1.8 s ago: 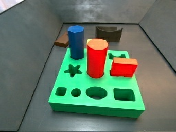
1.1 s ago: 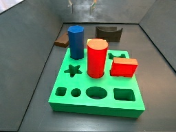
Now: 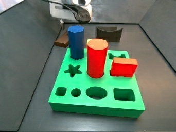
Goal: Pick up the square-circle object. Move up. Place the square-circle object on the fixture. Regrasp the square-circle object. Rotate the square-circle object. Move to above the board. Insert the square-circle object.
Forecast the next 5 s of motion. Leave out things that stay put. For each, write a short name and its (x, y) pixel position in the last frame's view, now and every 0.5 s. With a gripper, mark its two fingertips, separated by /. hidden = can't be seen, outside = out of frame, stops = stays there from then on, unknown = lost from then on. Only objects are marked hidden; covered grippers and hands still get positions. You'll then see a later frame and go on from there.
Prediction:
brown square-circle object: (66, 38) (66, 38) (66, 38) (67, 38) (67, 38) (65, 29) (65, 21) (63, 11) (65, 2) (76, 0) (86, 0)
gripper: (79, 33)/(65, 30) (79, 37)/(65, 34) (75, 36)/(69, 35) (74, 36)/(68, 35) (75, 35)/(68, 34) (74, 27)/(68, 26) (74, 20)/(67, 19) (74, 10)/(66, 10) outside outside outside

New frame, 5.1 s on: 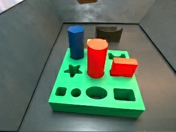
brown square-circle object: (88, 0) (96, 0) (103, 0) (107, 0) (109, 2) (110, 11) (110, 24) (110, 29) stops
gripper: outside outside (106, 1)/(98, 1) (110, 2)/(102, 1) (114, 5)/(106, 4) (112, 20)/(104, 20) (111, 31)/(105, 31) (115, 33)/(102, 33) (118, 25)/(102, 26) (119, 14)/(102, 14) (110, 14)/(93, 15)

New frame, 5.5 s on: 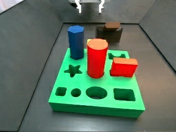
brown square-circle object: (110, 29) (110, 29) (110, 29) (110, 29) (110, 29) (110, 29) (110, 29) (110, 29) (110, 29) (110, 29) (110, 24)
gripper: (99, 15)/(82, 15) (95, 24)/(78, 22) (93, 31)/(79, 25) (91, 32)/(82, 23) (89, 33)/(86, 21) (88, 33)/(88, 19) (95, 33)/(95, 19) (102, 33)/(102, 19) (108, 33)/(107, 19) (112, 33)/(111, 19) (113, 33)/(112, 19)

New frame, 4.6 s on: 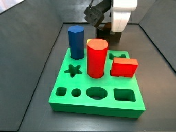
brown square-circle object: (111, 29) (110, 22) (103, 15) (91, 6) (80, 0) (78, 2) (77, 3) (77, 4) (76, 4) (76, 4) (76, 8)
gripper: (113, 33)/(112, 19) (112, 26)/(112, 18) (105, 13)/(105, 7) outside outside outside outside outside outside outside outside

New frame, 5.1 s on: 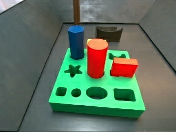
brown square-circle object: (76, 9) (77, 15) (77, 22) stops
gripper: outside (82, 11)/(74, 11) (87, 18)/(70, 18) (88, 5)/(69, 6) (87, 2)/(68, 1) (86, 3)/(70, 1) (83, 4)/(72, 0) (80, 4)/outside (77, 5)/outside (77, 14)/(78, 8) (78, 21)/(79, 18)

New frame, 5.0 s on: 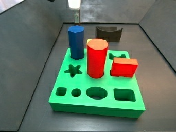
brown square-circle object: (77, 22) (79, 14) (81, 7) (82, 0) (82, 0) (84, 0) (87, 0) (87, 0) (85, 4) (75, 24) (65, 43)
gripper: (78, 21)/(79, 18) (80, 9)/(80, 7) outside outside outside outside outside outside outside outside (75, 37)/(53, 36)

